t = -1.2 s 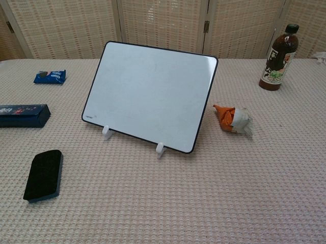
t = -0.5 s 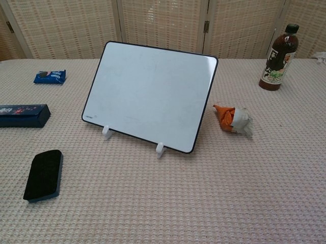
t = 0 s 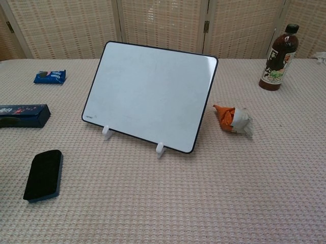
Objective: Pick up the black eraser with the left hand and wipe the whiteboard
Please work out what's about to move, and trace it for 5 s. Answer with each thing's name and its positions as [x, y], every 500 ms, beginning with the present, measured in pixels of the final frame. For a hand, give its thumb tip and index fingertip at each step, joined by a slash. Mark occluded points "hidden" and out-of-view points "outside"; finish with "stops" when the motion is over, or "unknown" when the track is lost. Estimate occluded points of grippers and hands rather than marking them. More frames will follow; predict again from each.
black eraser: [44, 176] [44, 176] [48, 175] [55, 171] [58, 167] [58, 167] [58, 166] [61, 153] [79, 113] [128, 102] [170, 100]
left robot hand: outside [13, 186]/[50, 130] [36, 192]/[70, 135] [61, 190]/[91, 136] [66, 188]/[96, 141] [54, 189]/[84, 151] [59, 179]/[81, 152] [64, 167]/[79, 142] [86, 128]/[95, 101] [131, 117]/[142, 92] [170, 113]/[182, 91]

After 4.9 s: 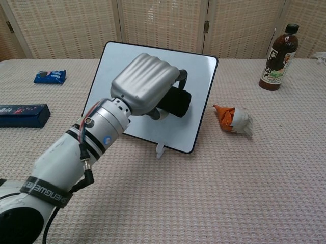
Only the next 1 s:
black eraser: [169, 99] [176, 102] [176, 102]
left robot hand: [169, 112]/[180, 90] [175, 115]/[187, 93] [172, 123]/[202, 69]

